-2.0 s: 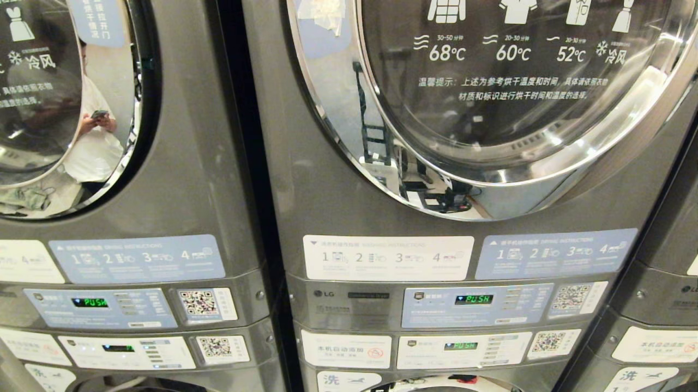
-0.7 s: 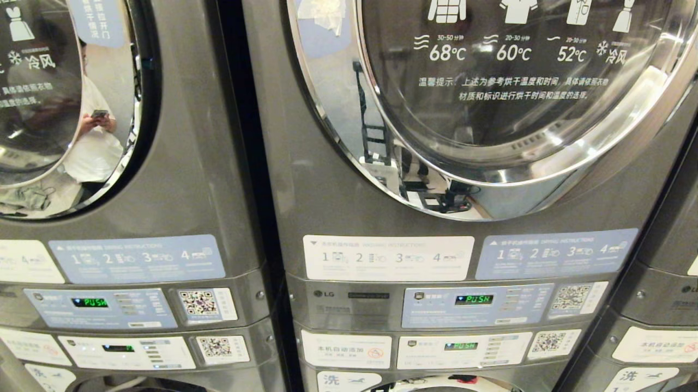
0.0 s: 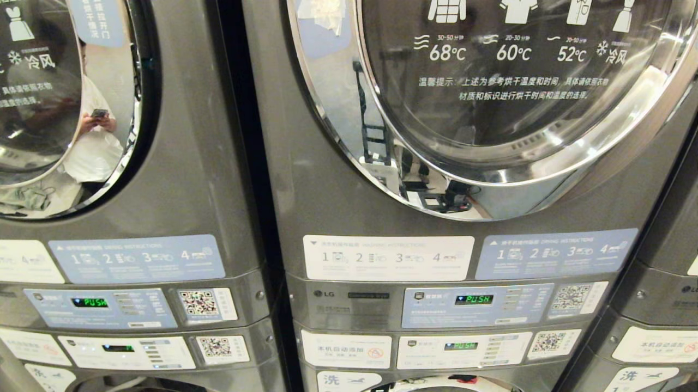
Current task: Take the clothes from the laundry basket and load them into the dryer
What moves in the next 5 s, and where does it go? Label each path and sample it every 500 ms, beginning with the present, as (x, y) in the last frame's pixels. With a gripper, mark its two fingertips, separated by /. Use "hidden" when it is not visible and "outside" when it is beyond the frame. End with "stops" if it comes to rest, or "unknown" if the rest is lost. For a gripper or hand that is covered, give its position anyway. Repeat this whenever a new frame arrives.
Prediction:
round glass dryer door: (510, 22) (510, 22) (510, 22) (510, 22) (510, 22) (510, 22) (510, 22) (510, 22) (518, 26) (537, 36) (557, 46)
right gripper: outside outside outside outside outside (362, 33)/(388, 22) (321, 47)/(377, 36) (304, 60)/(361, 49) (348, 88)/(384, 61) (470, 133)/(456, 68) (591, 178)/(529, 74)

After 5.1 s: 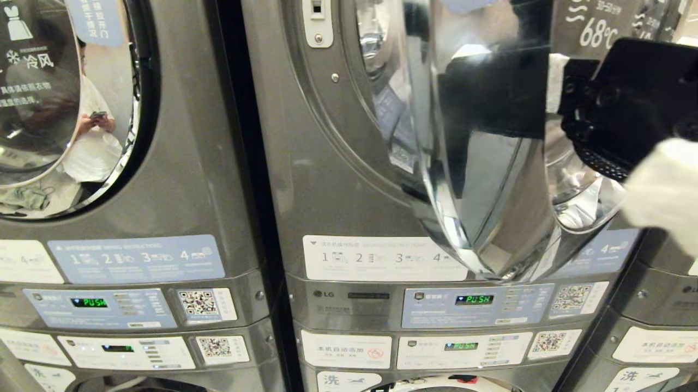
round glass dryer door: (562, 49) (619, 68) (676, 87) (683, 87) (686, 87) (681, 87) stops

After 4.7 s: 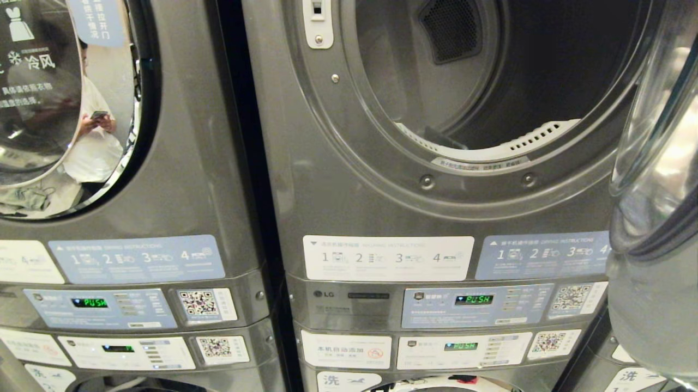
round glass dryer door: (678, 87) (678, 87) (678, 87) (678, 87) (678, 87) (678, 87) (673, 87) (644, 87) (595, 87) (585, 87) (486, 83)

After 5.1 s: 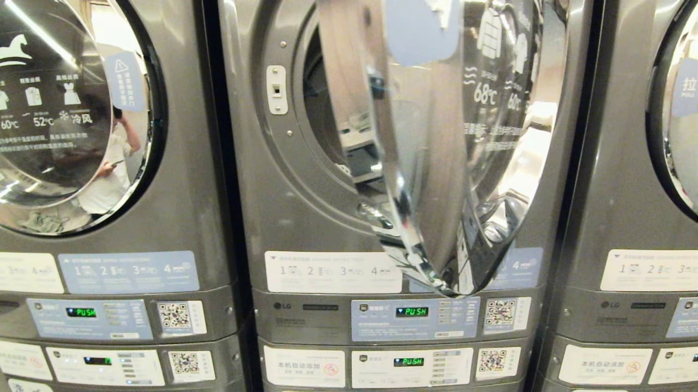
round glass dryer door: (453, 82) (321, 74) (227, 67) (180, 66) (153, 65) (164, 69) (191, 78) (202, 84) stops

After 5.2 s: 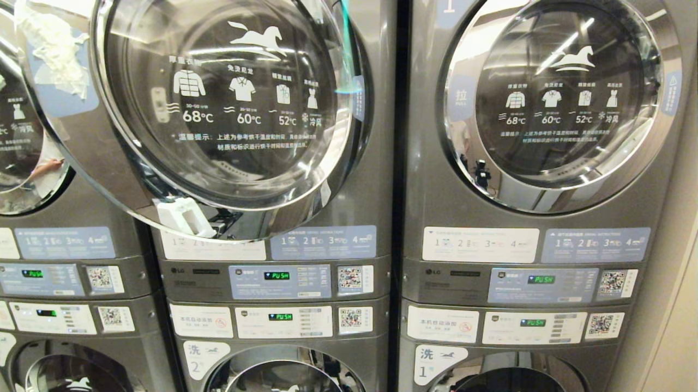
round glass dryer door: (199, 83) (199, 82) (228, 80) (297, 81) (409, 80) (511, 76) (523, 81) (523, 84) stops
left gripper: outside (38, 110)/(33, 100) (58, 157)/(51, 146) (93, 213)/(83, 200) (141, 209)/(132, 196) (201, 192)/(196, 181) outside outside outside outside outside

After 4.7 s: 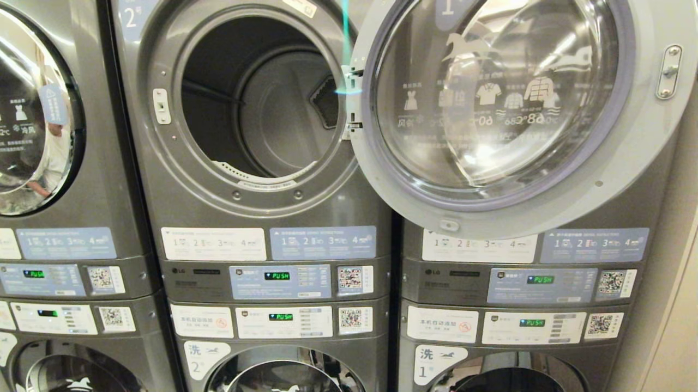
round glass dryer door: (521, 86) (521, 86) (521, 86) (516, 90) (512, 91) (515, 90) (517, 89) (516, 89) (516, 89) (520, 84) (537, 61)
right gripper: outside outside (643, 90)/(649, 82) (621, 104)/(628, 96) (615, 122)/(622, 114) (657, 213)/(662, 205) outside outside outside outside outside

